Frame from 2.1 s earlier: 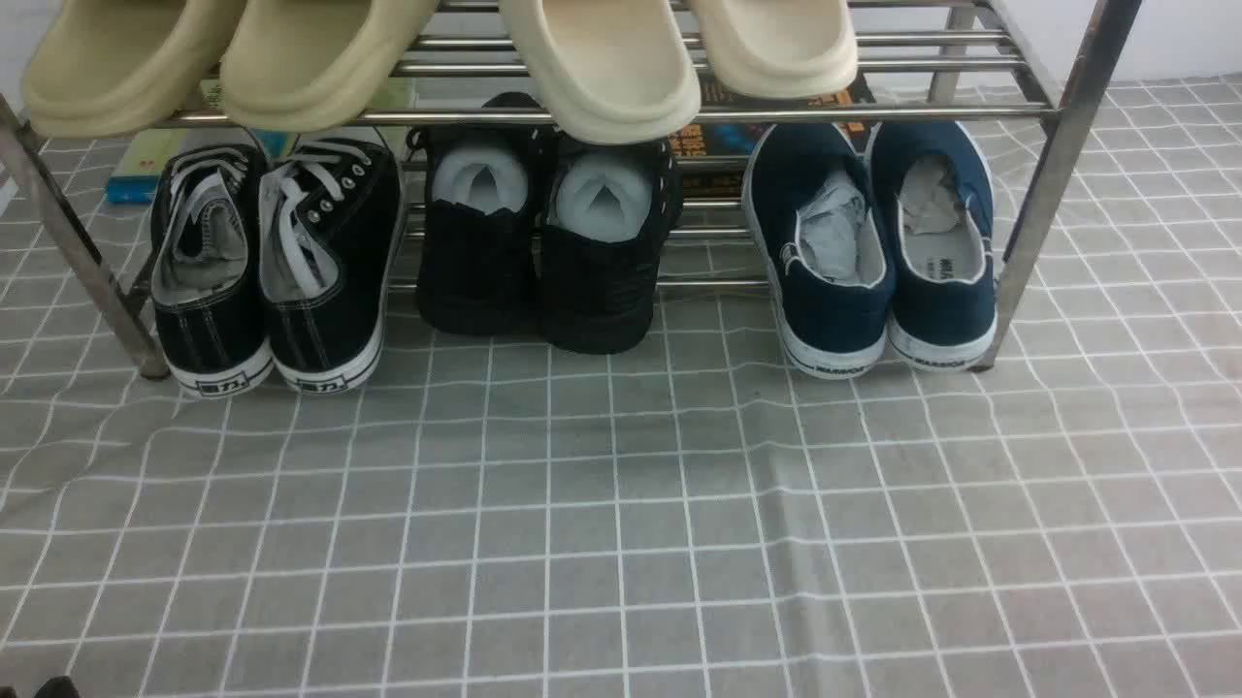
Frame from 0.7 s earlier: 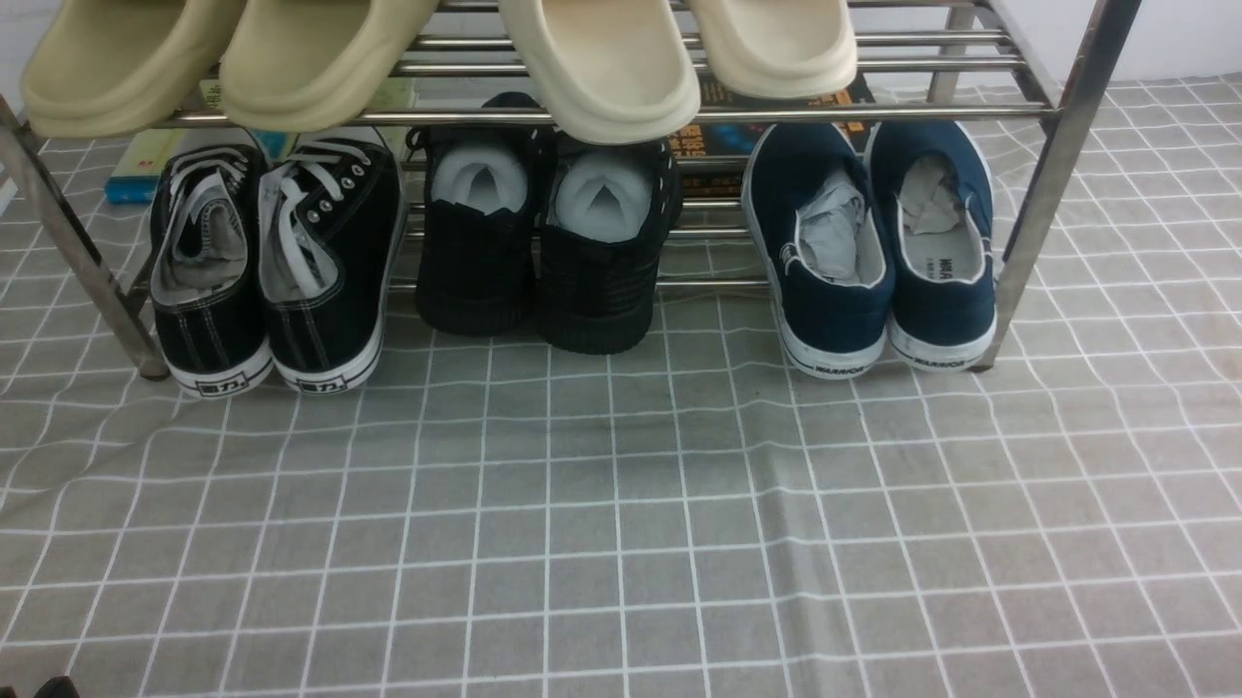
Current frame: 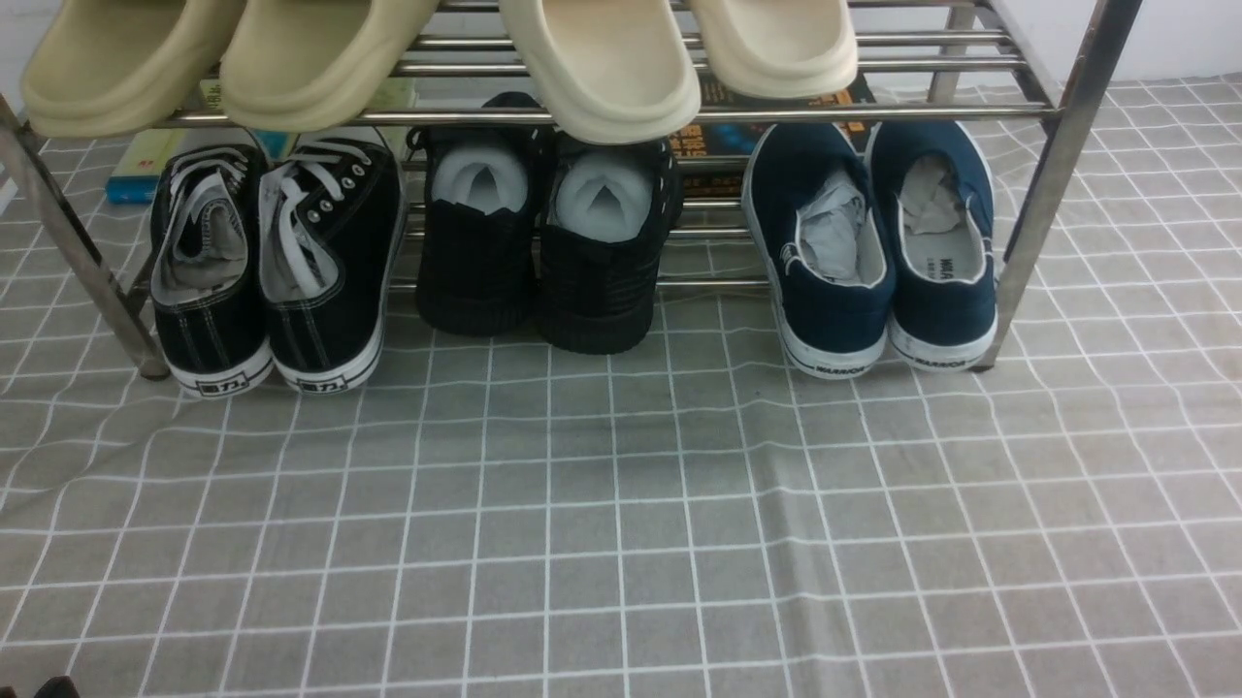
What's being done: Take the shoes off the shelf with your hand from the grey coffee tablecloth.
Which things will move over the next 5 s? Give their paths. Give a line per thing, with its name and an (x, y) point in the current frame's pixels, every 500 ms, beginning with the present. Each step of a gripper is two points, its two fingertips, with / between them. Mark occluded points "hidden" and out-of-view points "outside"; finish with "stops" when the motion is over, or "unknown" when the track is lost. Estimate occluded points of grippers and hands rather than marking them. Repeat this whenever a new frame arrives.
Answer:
navy slip-on shoe: (817, 248) (817, 248) (817, 248) (817, 248) (817, 251) (843, 263) (847, 455) (806, 526) (784, 492) (772, 504) (769, 514)
robot's right gripper: outside outside (975, 421)/(1023, 411) (778, 288)/(846, 258) (780, 311)/(803, 298) (806, 303)/(812, 300) (818, 521)/(825, 516) (743, 599)/(749, 595) (736, 557)/(745, 553) (738, 450)/(811, 419) (875, 243)/(948, 224)

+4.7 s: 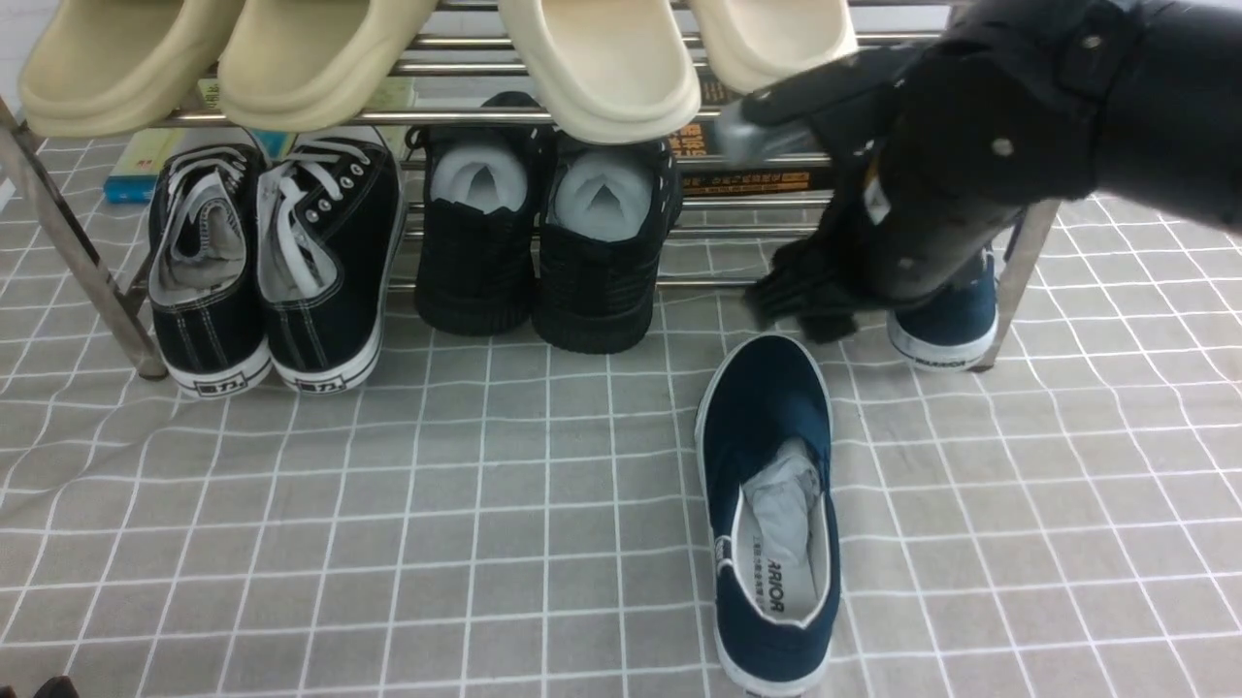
navy slip-on shoe: (933, 244) (932, 254) (946, 286) (994, 422) (949, 471) (921, 488) (916, 502) stops
robot's right gripper: (810, 320)/(885, 290) (866, 266)/(930, 250) (896, 310)/(901, 308) (963, 467)/(969, 466) (896, 525)/(901, 523) (895, 530)/(901, 528) (864, 564)/(926, 546) (1175, 429)/(1175, 429) (1239, 645)/(1240, 644) (1195, 670)/(1197, 668) (1223, 643)/(1227, 640)

